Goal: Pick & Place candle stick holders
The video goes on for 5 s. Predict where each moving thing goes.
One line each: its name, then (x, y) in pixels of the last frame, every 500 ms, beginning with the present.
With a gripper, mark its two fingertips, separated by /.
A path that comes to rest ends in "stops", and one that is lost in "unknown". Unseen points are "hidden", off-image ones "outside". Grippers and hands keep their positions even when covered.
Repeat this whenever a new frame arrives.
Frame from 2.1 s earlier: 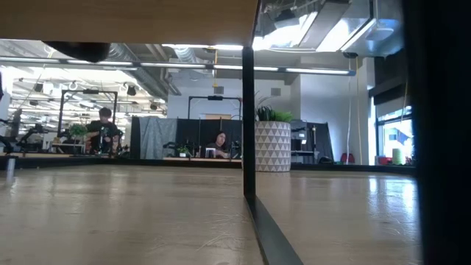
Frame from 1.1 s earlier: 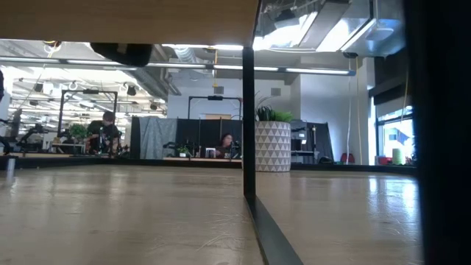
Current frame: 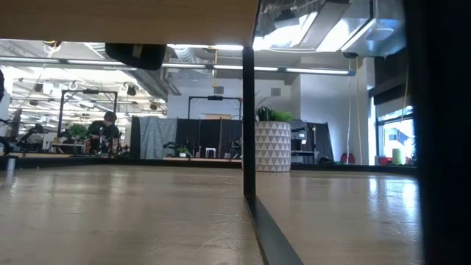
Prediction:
right gripper: outside outside outside outside outside outside outside (389, 38)/(389, 42) (396, 48)/(396, 52) (392, 67)/(392, 71) (383, 71)/(383, 76)

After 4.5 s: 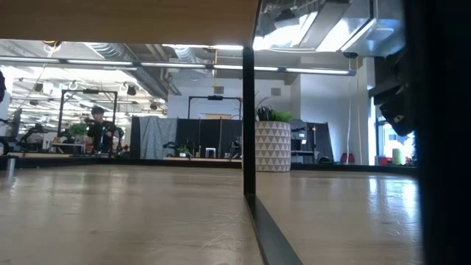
left gripper: outside outside outside outside outside outside outside (100, 29)/(100, 34) (111, 43)/(111, 48) (117, 52)/(117, 57) (120, 60)/(120, 64)
right gripper: (392, 67)/(392, 71) (383, 71)/(383, 76) (375, 75)/(375, 80) (366, 79)/(366, 84) stops

